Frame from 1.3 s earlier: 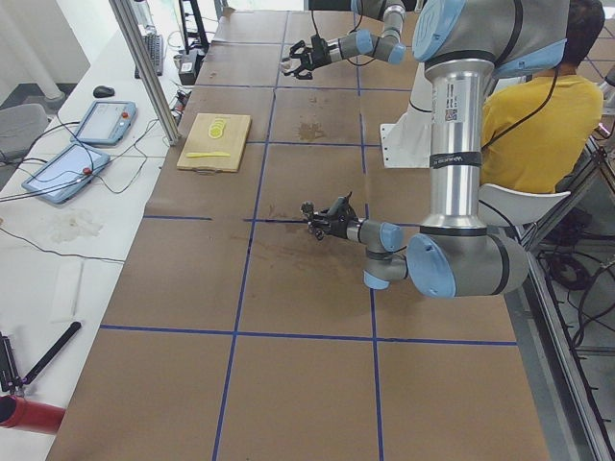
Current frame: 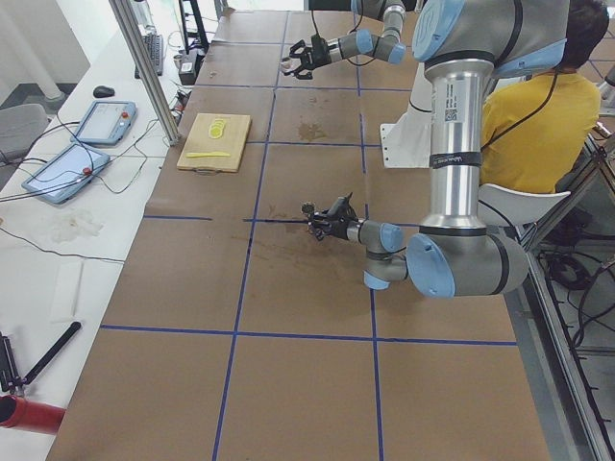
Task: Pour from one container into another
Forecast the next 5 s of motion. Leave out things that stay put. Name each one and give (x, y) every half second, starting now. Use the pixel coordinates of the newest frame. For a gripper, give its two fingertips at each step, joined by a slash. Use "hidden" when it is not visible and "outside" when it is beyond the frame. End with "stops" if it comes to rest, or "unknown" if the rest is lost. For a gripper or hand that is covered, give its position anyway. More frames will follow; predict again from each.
robot's left gripper: (305, 220)/(308, 216) (306, 220)/(309, 216) (306, 221)/(309, 216) (306, 222)/(310, 217) (306, 224)/(311, 217) (305, 224)/(312, 214) (304, 226)/(317, 208) (301, 219)/(315, 200) (299, 207)/(314, 189) (285, 203)/(304, 187) (253, 222)/(274, 209)

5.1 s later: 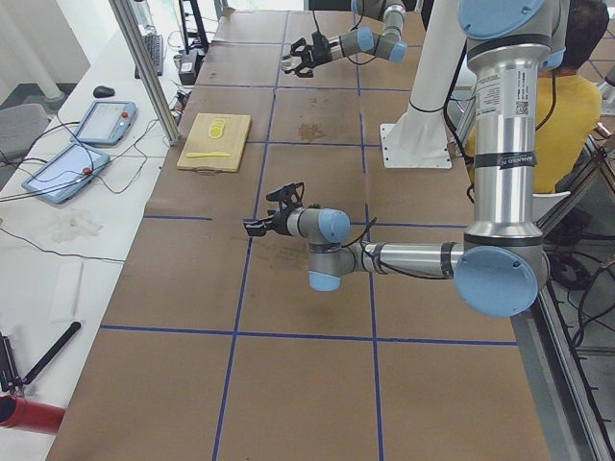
clear glass cup: (287, 64) (288, 64) (288, 64) (289, 64) (289, 64) (290, 64) (290, 64) (292, 62) (296, 60) (302, 61) (309, 67)
robot's left gripper: (246, 225)/(268, 214) (220, 248)/(244, 240) (184, 288)/(209, 275) (192, 343)/(215, 321) (246, 366)/(262, 336) (287, 346)/(295, 313) (298, 330)/(306, 297) (289, 338)/(297, 304) stops
robot's right gripper: (284, 73)/(281, 61) (284, 73)/(281, 61) (284, 73)/(281, 61) (284, 73)/(281, 61) (285, 74)/(282, 62) (285, 74)/(282, 62) (287, 74)/(284, 63) (289, 72)/(285, 61) (293, 67)/(291, 58) (298, 68)/(297, 62) (306, 74)/(305, 69)

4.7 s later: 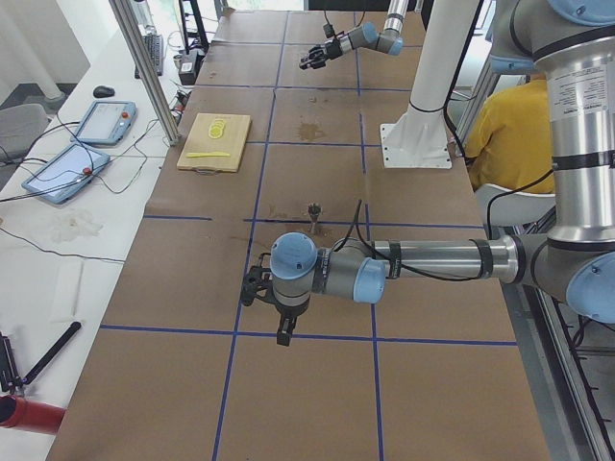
clear glass cup: (305, 62) (311, 70) (314, 75) (315, 78) stops
robot's right gripper: (301, 69)/(300, 64) (308, 77)/(307, 71) (311, 82)/(311, 76) (313, 84)/(312, 79) (313, 86)/(313, 80) (315, 87)/(314, 78) (316, 87)/(314, 77) (315, 79)/(313, 69) (310, 71)/(308, 61) (293, 54)/(290, 45) (298, 25)/(294, 16)

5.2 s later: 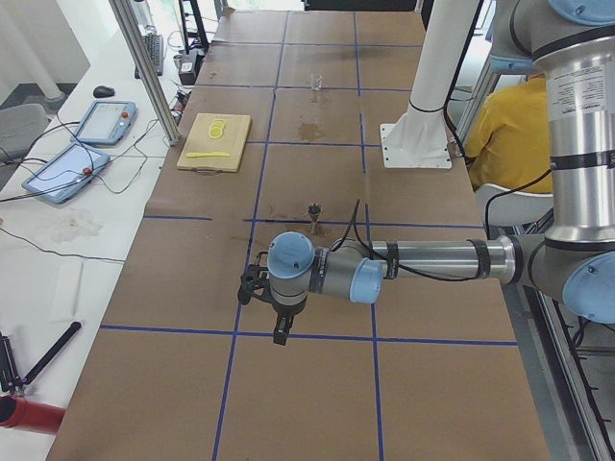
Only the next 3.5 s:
robot's right gripper: (307, 14)/(303, 6) (322, 13)/(321, 5) (324, 14)/(323, 7) (328, 14)/(328, 7) (324, 11)/(324, 3) stops

